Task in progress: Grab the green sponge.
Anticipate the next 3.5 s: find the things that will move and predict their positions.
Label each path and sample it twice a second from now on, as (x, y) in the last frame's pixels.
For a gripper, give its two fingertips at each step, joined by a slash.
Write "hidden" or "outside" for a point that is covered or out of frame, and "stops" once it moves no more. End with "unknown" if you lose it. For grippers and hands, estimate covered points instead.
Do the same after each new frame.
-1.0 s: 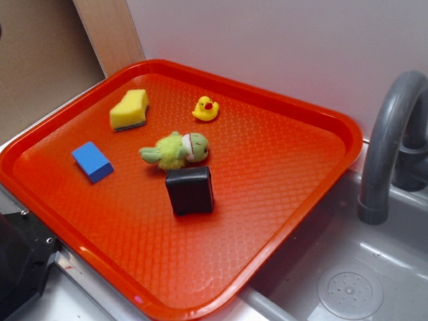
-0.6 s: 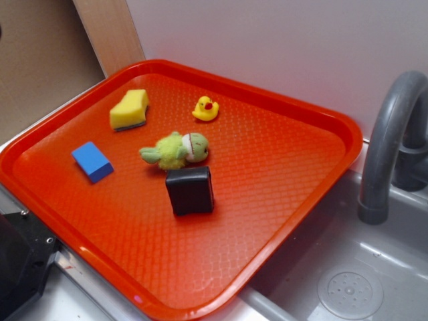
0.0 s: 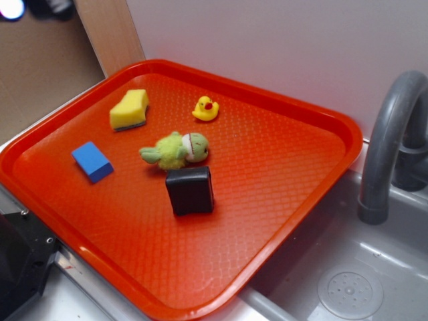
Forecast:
yellow sponge with green scouring pad: (129, 110) (129, 110) (129, 110) (130, 110) (133, 110) (129, 106) (107, 83) (86, 62)
robot's right gripper: (24, 10)/(64, 9) (74, 12)/(122, 3) (86, 45)/(130, 40) (114, 79)/(155, 76) (131, 94)/(169, 92) (131, 98)/(152, 100) (140, 71)/(152, 73) (91, 34)/(102, 36)

